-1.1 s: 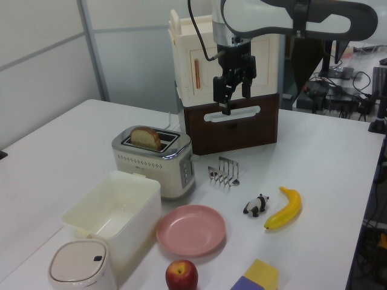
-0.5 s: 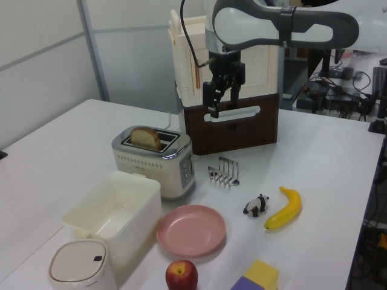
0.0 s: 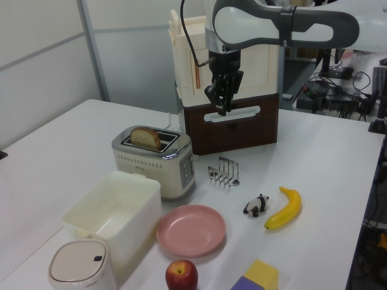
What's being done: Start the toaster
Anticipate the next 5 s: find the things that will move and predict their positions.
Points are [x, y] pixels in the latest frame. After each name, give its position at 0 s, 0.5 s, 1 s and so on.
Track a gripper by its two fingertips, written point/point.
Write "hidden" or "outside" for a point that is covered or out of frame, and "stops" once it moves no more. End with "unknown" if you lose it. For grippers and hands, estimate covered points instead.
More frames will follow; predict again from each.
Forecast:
toaster lever: [195, 158] [195, 158] [195, 158] [195, 158] [195, 158] [195, 158] [195, 158] [195, 158] [195, 160] [196, 165] [196, 169]
slice of bread: [146, 143] [146, 143] [146, 143] [146, 143] [146, 143] [146, 143] [146, 143] [146, 144] [146, 145] [146, 149] [147, 151]
gripper: [227, 111]/[222, 114] [218, 120]/[218, 120] [199, 139]/[199, 140] [198, 145]/[198, 145] [201, 149]/[201, 149] [201, 155]/[201, 155] [199, 153]/[199, 154] [199, 156]/[199, 157] [196, 157]/[196, 158] [197, 161]/[196, 161] [197, 166]/[197, 166]

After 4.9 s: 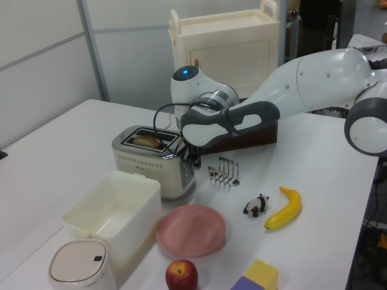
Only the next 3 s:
toaster lever: [196, 168] [196, 172] [197, 173] [196, 168] [195, 156] stops
slice of bread: [147, 151] [147, 153] [148, 155] [147, 150] [146, 142] stops
gripper: [197, 164]/[197, 165] [198, 167]/[198, 167] [198, 169]/[198, 169] [198, 166]/[198, 166] [208, 131]/[208, 132] [223, 107]/[223, 107] [232, 102]/[231, 103]

